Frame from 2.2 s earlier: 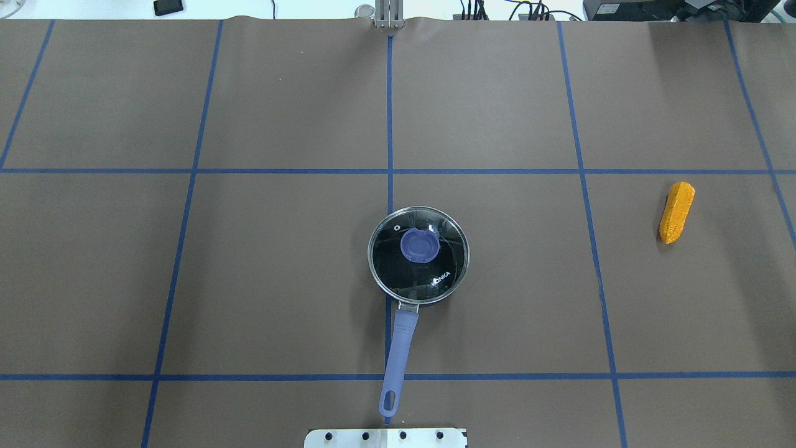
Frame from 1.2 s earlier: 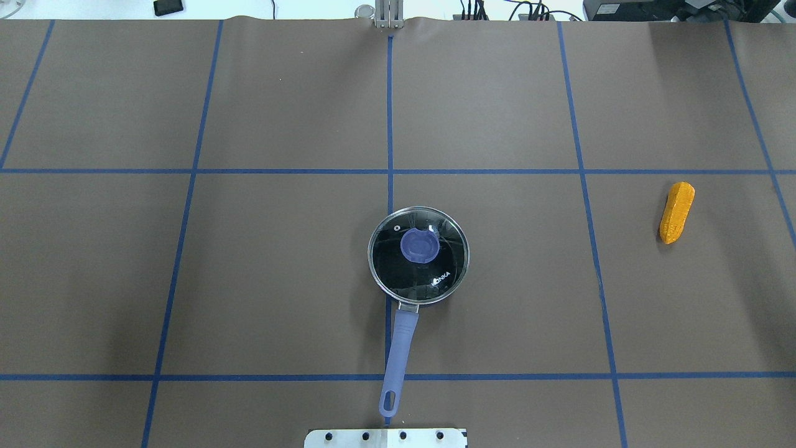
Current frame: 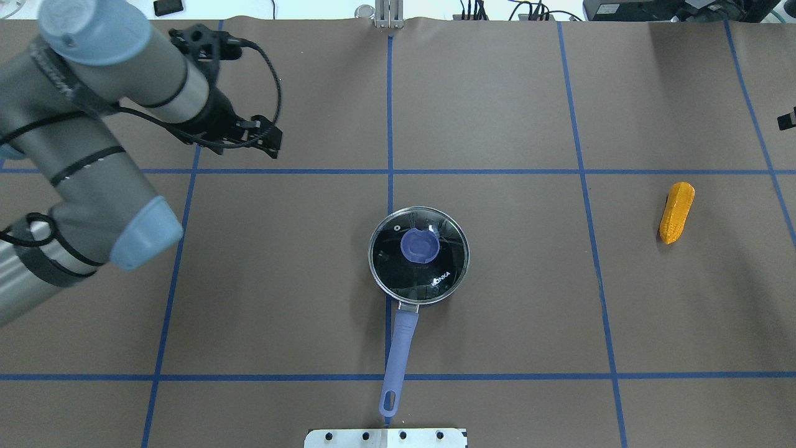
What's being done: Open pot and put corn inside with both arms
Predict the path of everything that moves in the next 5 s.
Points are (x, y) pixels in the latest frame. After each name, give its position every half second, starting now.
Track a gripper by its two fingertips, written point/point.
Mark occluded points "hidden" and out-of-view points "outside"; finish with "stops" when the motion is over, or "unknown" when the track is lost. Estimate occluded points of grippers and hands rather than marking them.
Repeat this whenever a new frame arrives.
glass lid with blue knob: (418, 254) (418, 254) (418, 254) (418, 254) (418, 254) (410, 256) (325, 249) (181, 234) (82, 244) (27, 268) (2, 283)
robot's left gripper: (224, 151)/(274, 155) (349, 213)/(401, 211) (391, 233)/(445, 227) (394, 241)/(444, 236) (401, 244)/(437, 241) (399, 244)/(437, 241) (310, 235)/(351, 241) (167, 210)/(204, 225) (29, 228)/(56, 249) outside/(10, 278) outside/(0, 291)

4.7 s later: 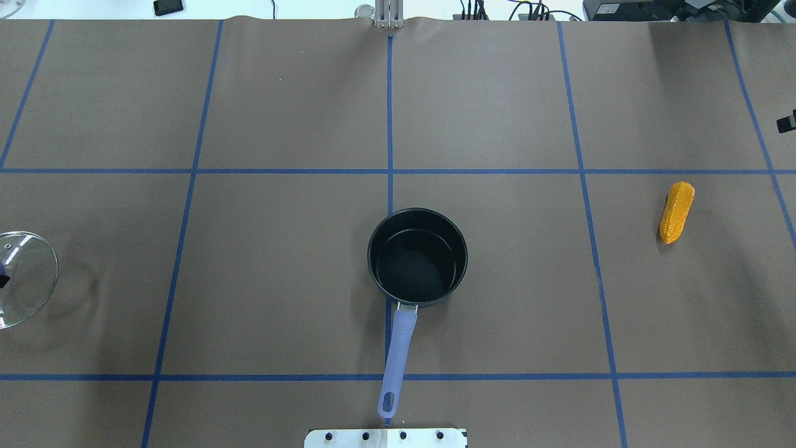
robot's left gripper: outside/(5, 285) outside/(0, 291) outside/(3, 293) outside outside outside outside outside stops
robot's right gripper: (780, 126)/outside (780, 127)/outside (780, 127)/outside (780, 126)/outside (780, 126)/outside (781, 127)/outside (789, 143)/outside (747, 180)/outside (682, 202)/(728, 204) (659, 196)/(697, 198) (657, 191)/(675, 193)

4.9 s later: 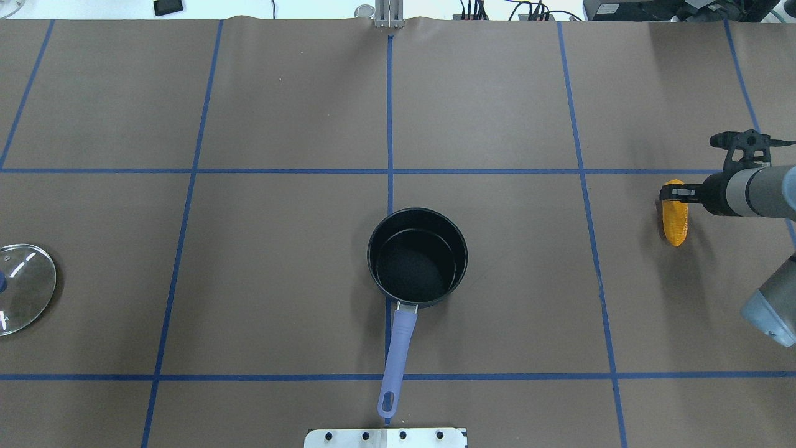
yellow corn cob: (674, 213) (623, 194) (500, 179) (432, 210) (417, 245) (414, 255) (412, 264) stops
robot's right gripper: (660, 194)/(683, 196) (615, 167)/(633, 168) (487, 147)/(504, 152) (412, 199)/(430, 203) (407, 210)/(433, 215) (417, 206)/(464, 214) (501, 164)/(551, 164) (656, 137)/(705, 125) outside outside outside

